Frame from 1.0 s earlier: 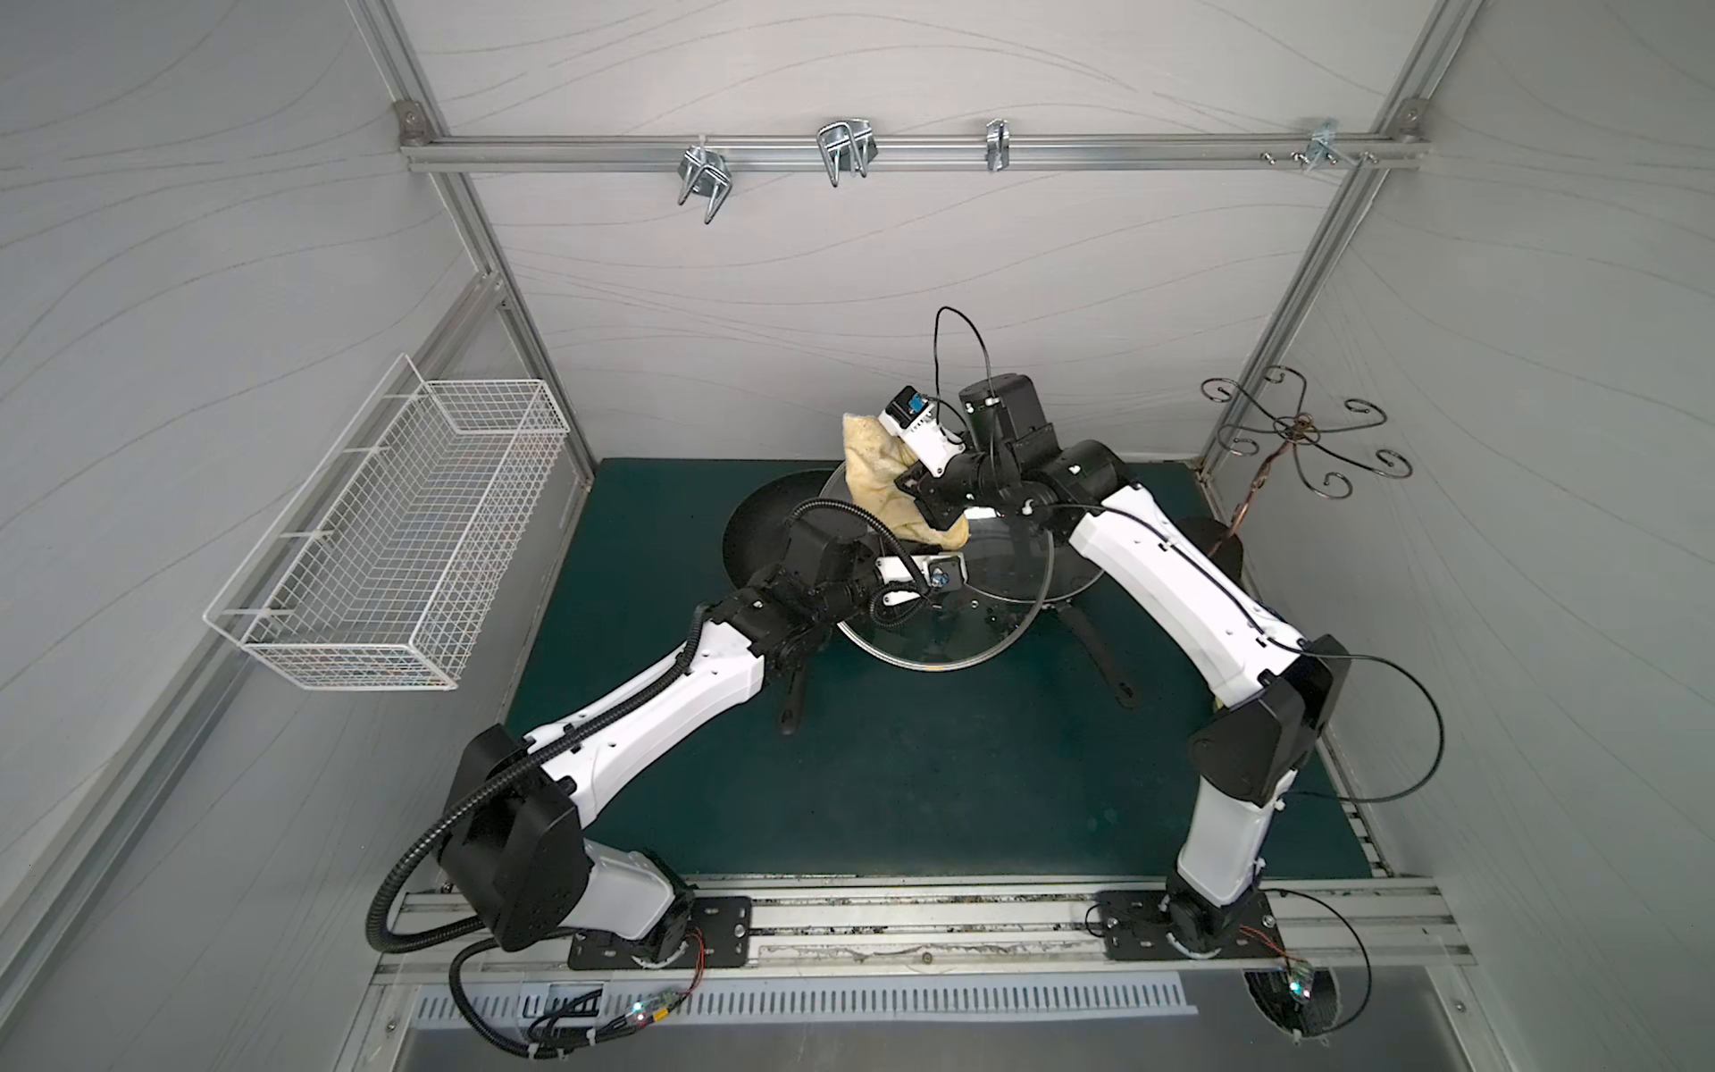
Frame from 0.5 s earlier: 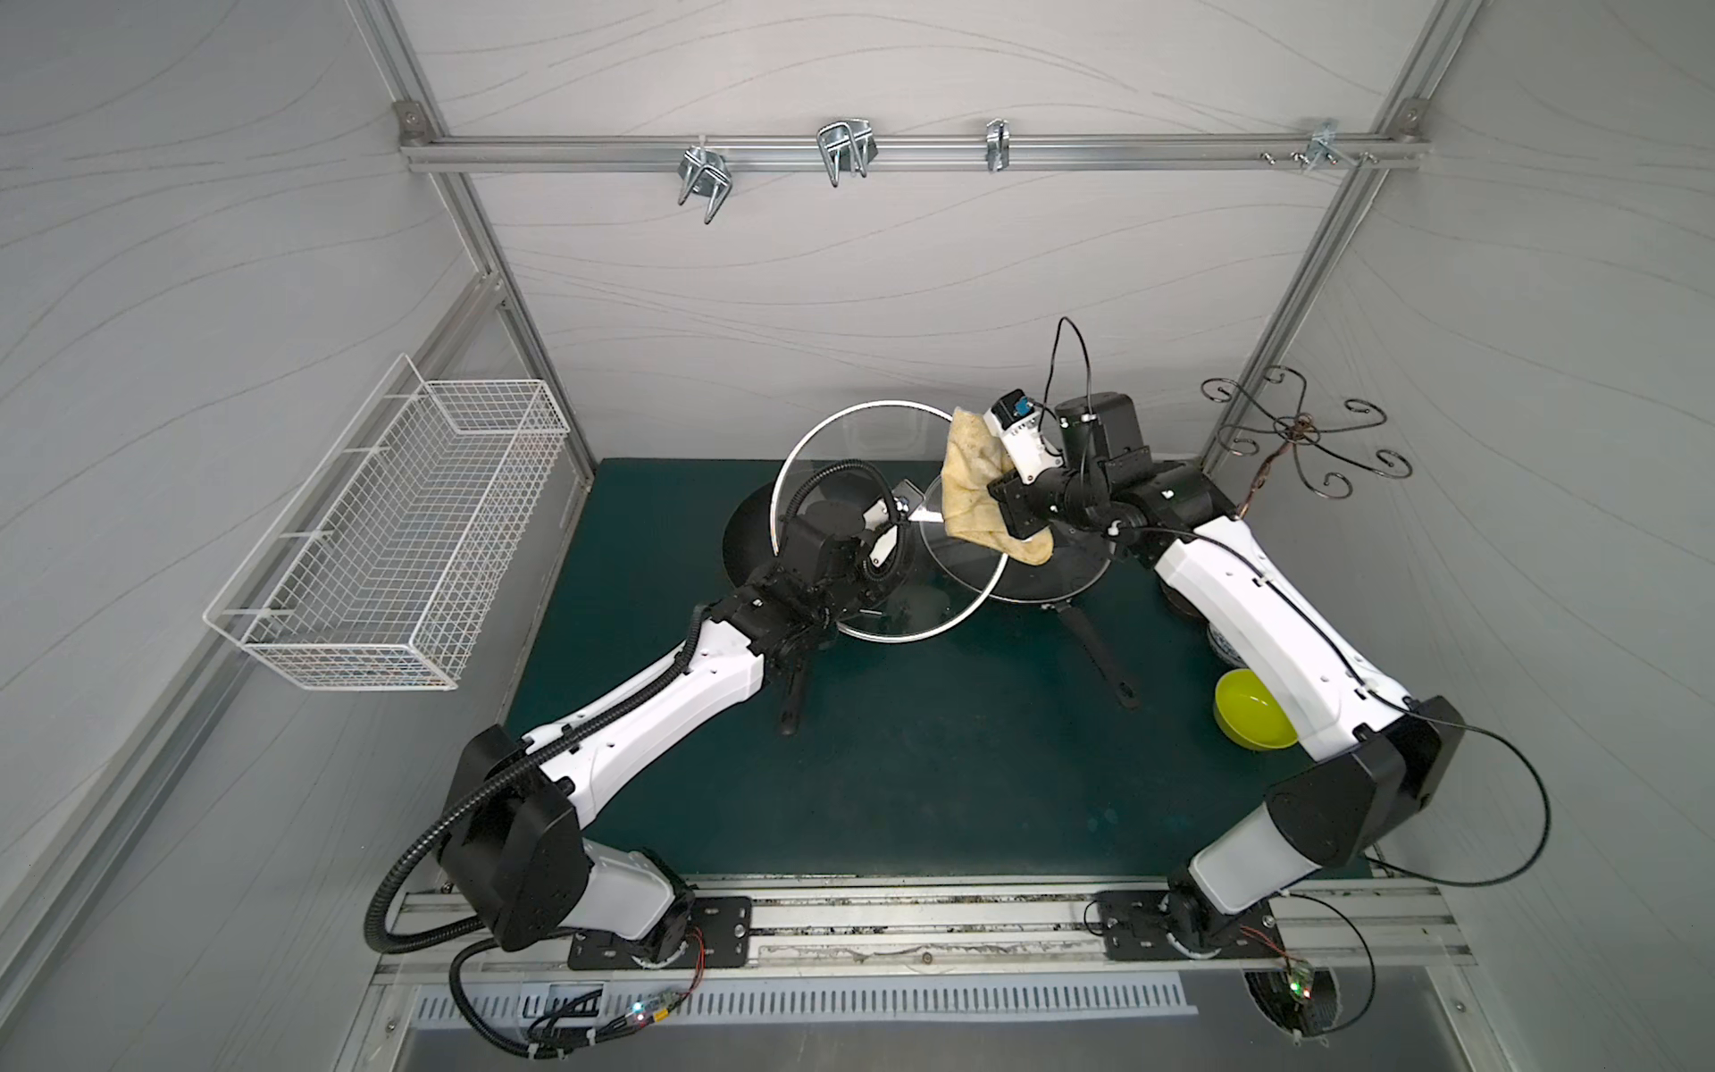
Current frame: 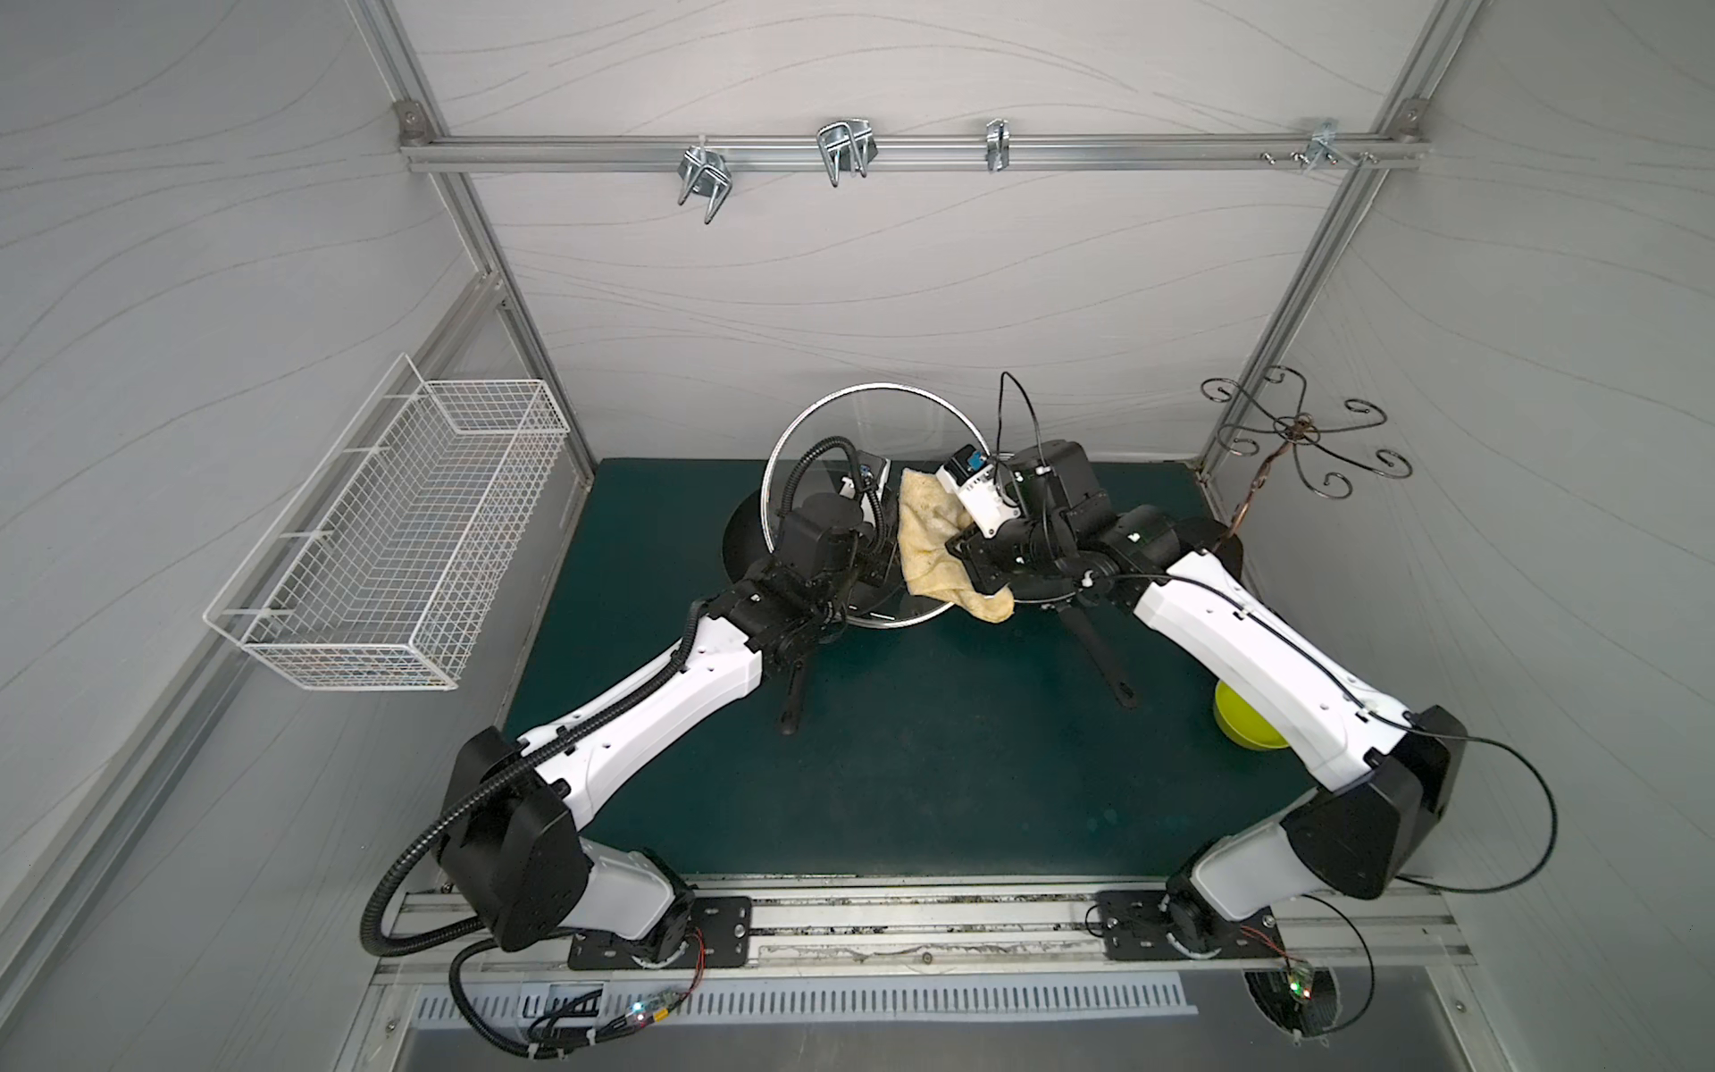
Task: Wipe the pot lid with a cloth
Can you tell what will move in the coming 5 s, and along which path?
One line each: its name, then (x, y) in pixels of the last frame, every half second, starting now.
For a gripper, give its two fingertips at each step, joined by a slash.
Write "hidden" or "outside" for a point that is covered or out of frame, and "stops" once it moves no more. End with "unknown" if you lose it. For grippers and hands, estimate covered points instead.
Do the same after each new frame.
glass pot lid: (882, 507) (808, 507) (767, 502) (765, 503) (776, 517) (790, 528) (815, 517) (819, 531) stops
yellow cloth: (946, 547) (1004, 531) (977, 603) (961, 650) (961, 669) stops
robot's left gripper: (864, 504)/(885, 512) (799, 505)/(822, 508) (749, 500)/(772, 499) (752, 504)/(775, 505) (762, 510)/(785, 512) (777, 521)/(798, 524) (799, 501)/(819, 504) (809, 505)/(828, 508) (808, 523)/(827, 525) stops
robot's right gripper: (951, 546)/(953, 544) (1019, 520)/(1022, 519) (981, 602)/(983, 601) (960, 650)/(963, 648) (954, 669)/(984, 651) (961, 626)/(1014, 597) (974, 592)/(1027, 564) (986, 587)/(1040, 560) stops

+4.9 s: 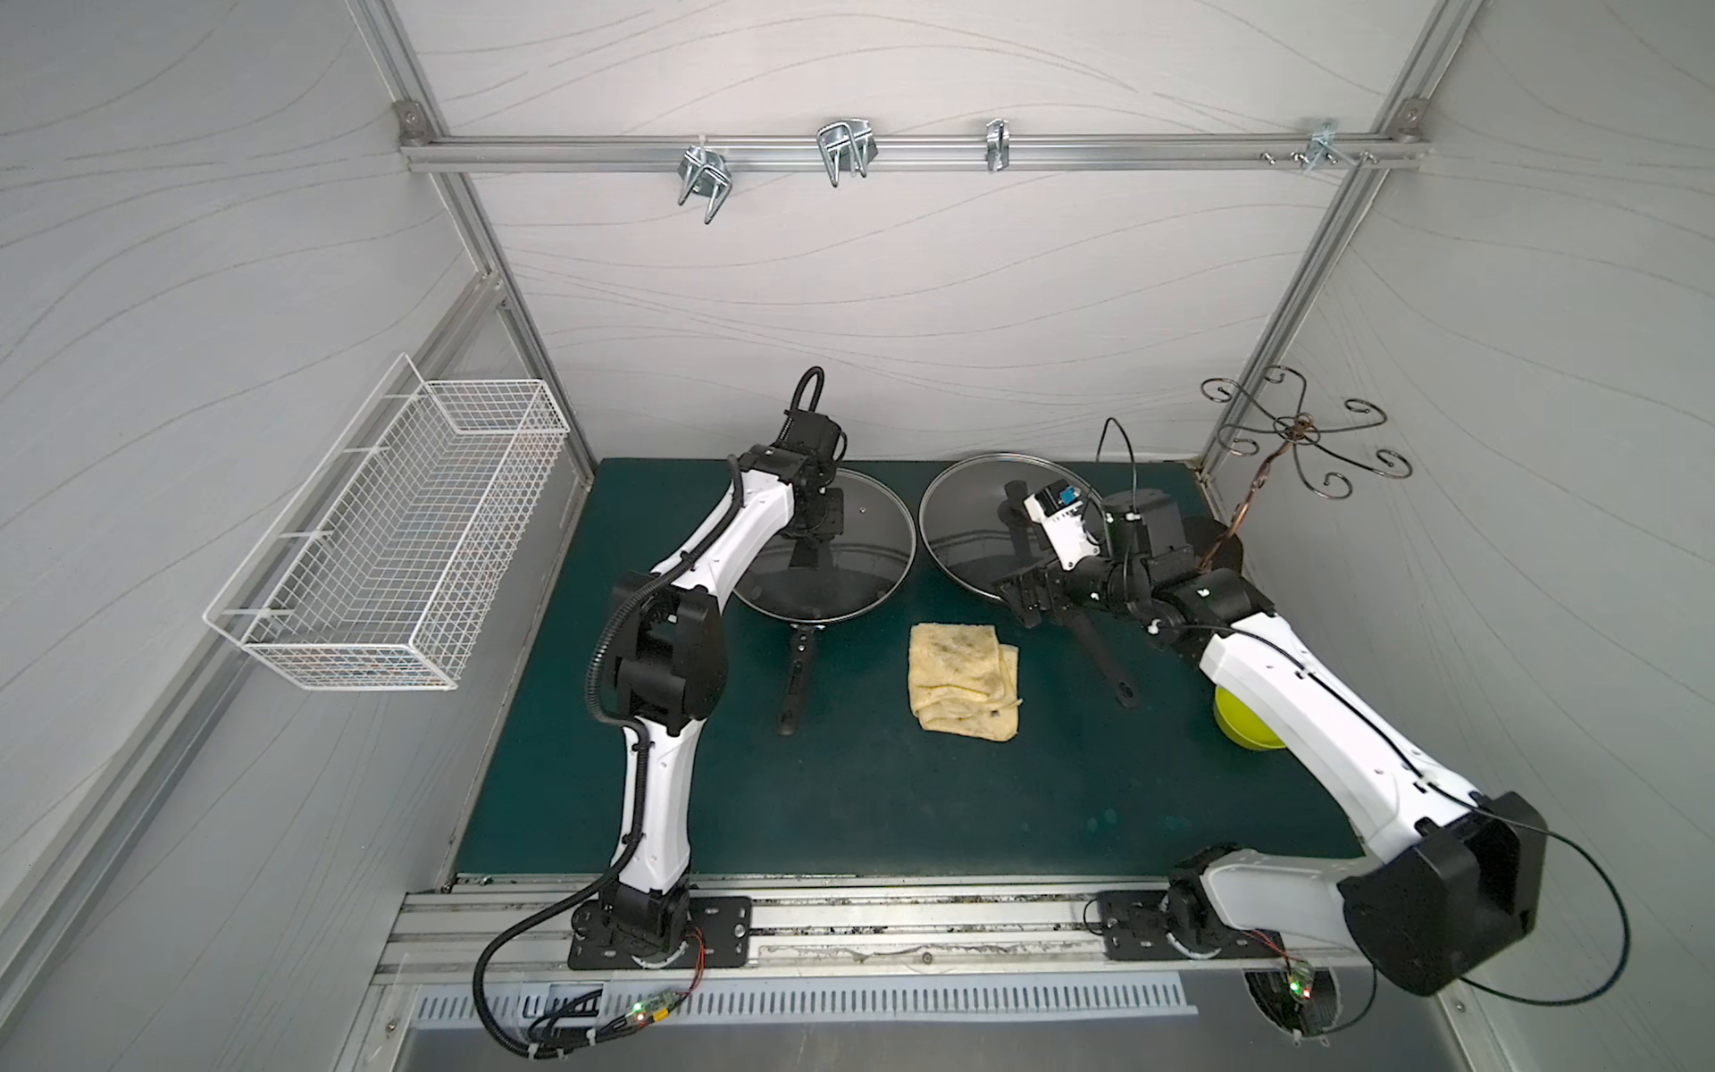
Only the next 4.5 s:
robot's left gripper: (805, 527)/(823, 526) (813, 529)/(831, 530) (816, 528)/(834, 528) (810, 535)/(828, 535) (809, 548)/(827, 548) (807, 547)/(830, 548) (775, 527)/(840, 527) (686, 586)/(755, 585) (662, 627)/(724, 619) (668, 621)/(728, 613)
robot's right gripper: (995, 586)/(1049, 557) (995, 586)/(1048, 557) (993, 587)/(1047, 559) (990, 587)/(1043, 559) (990, 582)/(1043, 555) (994, 578)/(1049, 556) (1027, 568)/(1089, 556) (1066, 611)/(1130, 602) (1096, 599)/(1161, 599) (1092, 593)/(1156, 593)

